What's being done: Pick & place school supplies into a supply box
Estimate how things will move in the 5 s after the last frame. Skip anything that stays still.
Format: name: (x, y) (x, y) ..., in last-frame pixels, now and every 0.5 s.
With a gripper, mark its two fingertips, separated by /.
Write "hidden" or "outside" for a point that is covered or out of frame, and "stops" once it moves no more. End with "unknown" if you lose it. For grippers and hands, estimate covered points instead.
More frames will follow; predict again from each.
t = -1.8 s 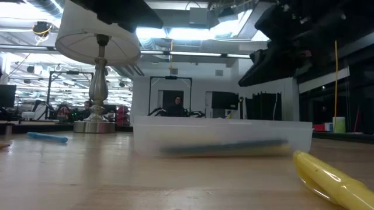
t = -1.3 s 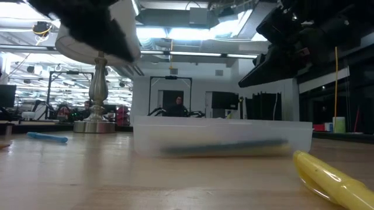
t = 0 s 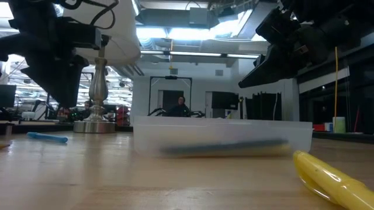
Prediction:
blue pen: (47, 137) (47, 137) (47, 137) (50, 137) (55, 137) (57, 137) (58, 137) (60, 136) (64, 135) (68, 121) (103, 71)
robot's left gripper: (75, 106)/(71, 107) (66, 108)/(58, 111) (53, 117)/(42, 120) (42, 133)/(30, 137) (50, 131)/(42, 135) (59, 126)/(51, 129) (57, 137)/(51, 141) (57, 139)/(51, 142) (62, 140)/(62, 140) (70, 122)/(70, 123) (102, 75)/(102, 74)

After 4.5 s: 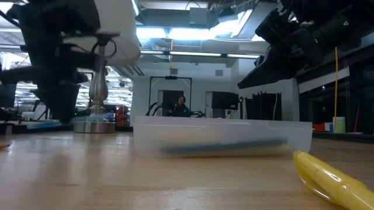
blue pen: (68, 121) (103, 71) (128, 41) (138, 31) (145, 16) (173, 23) (214, 49) (216, 80) (211, 84) hidden hidden
robot's left gripper: (70, 122)/(70, 123) (102, 75)/(102, 74) (134, 31)/(134, 31) (138, 43)/(138, 43) (150, 13)/(150, 13) (174, 20)/(174, 20) (215, 50)/(215, 50) (217, 80)/(217, 80) (207, 88)/(207, 88) (200, 78)/(200, 79) (134, 86)/(133, 85)
robot's right gripper: (240, 85)/(238, 86) (240, 85)/(238, 86) (241, 87)/(239, 88) (241, 87)/(240, 88) (234, 75)/(233, 76) (249, 80)/(247, 82) (275, 51)/(271, 55) (272, 54)/(269, 58) (273, 55)/(269, 58) (272, 65)/(269, 68) (254, 16)/(250, 21)

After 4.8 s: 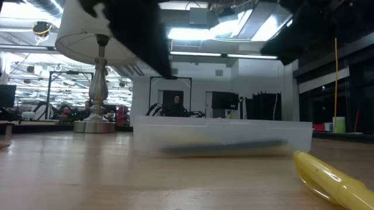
yellow wooden pencil: (3, 146) (3, 146) (3, 146) (3, 146) (3, 146) (3, 146) (4, 147) (5, 147) (6, 148) (13, 137) (21, 124)
robot's left gripper: (171, 76)/(170, 76) (72, 94)/(73, 92) (24, 88)/(29, 86) outside outside outside outside outside outside outside (13, 140)/(13, 140)
robot's right gripper: (264, 49)/(260, 54) outside outside outside (250, 2)/(246, 4) stops

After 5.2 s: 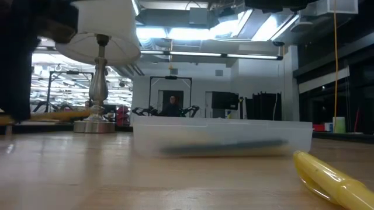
yellow wooden pencil: (25, 118) (63, 64) (100, 47) (134, 23) (150, 13) (170, 20) (193, 37) (211, 69) (209, 91) (207, 102) (207, 103)
robot's left gripper: (26, 120)/(27, 120) (92, 51)/(92, 51) (141, 47)/(141, 46) (152, 7)/(152, 6) (158, 15)/(158, 14) (179, 3)/(179, 2) (210, 25)/(210, 24) (226, 60)/(226, 59) (218, 86)/(219, 86) (214, 100)/(214, 100) (213, 100)/(215, 100)
robot's right gripper: (250, 2)/(246, 4) (250, 2)/(246, 4) (250, 1)/(245, 3) (249, 0)/(245, 2) (253, 8)/(248, 11) (263, 3)/(257, 6) (270, 15)/(264, 18) (299, 37)/(292, 42) (304, 35)/(297, 40) stops

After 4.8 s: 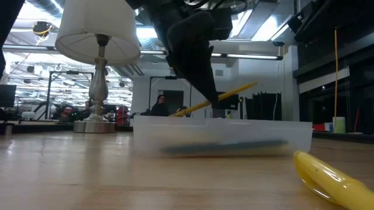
robot's left gripper: (214, 100)/(214, 100) (213, 100)/(215, 98) (228, 70)/(230, 64) (215, 59)/(215, 48) (175, 57)/(174, 56) (118, 24)/(117, 24) (124, 12)/(124, 11) (123, 7)/(122, 7) stops
robot's right gripper: (304, 36)/(297, 40) (304, 36)/(297, 40) (301, 31)/(294, 36) (296, 24)/(289, 30) (290, 68)/(286, 70) outside (265, 11)/(264, 12) (284, 33)/(279, 35) (306, 48)/(272, 54) (349, 123)/(292, 120) outside/(305, 174)

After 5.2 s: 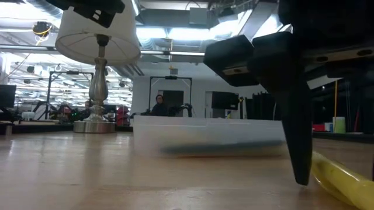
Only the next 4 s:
yellow highlighter: (346, 184) (321, 171) (284, 128) (284, 22) (291, 3) (269, 13) (247, 23) (239, 30) (225, 63)
robot's left gripper: (123, 8)/(123, 8) (123, 8)/(123, 8) (123, 8)/(123, 8) (123, 10)/(122, 10) (124, 13)/(124, 12) (133, 16)/(133, 16) (136, 22)/(136, 22) (150, 40)/(150, 39) (159, 53)/(159, 53)
robot's right gripper: (373, 194)/(303, 177) (340, 185)/(322, 181) (335, 124)/(322, 124) (320, 39)/(311, 41) (302, 13)/(296, 16) (280, 34)/(275, 35) (252, 42)/(249, 43) (249, 46)/(245, 47) (248, 83)/(244, 84)

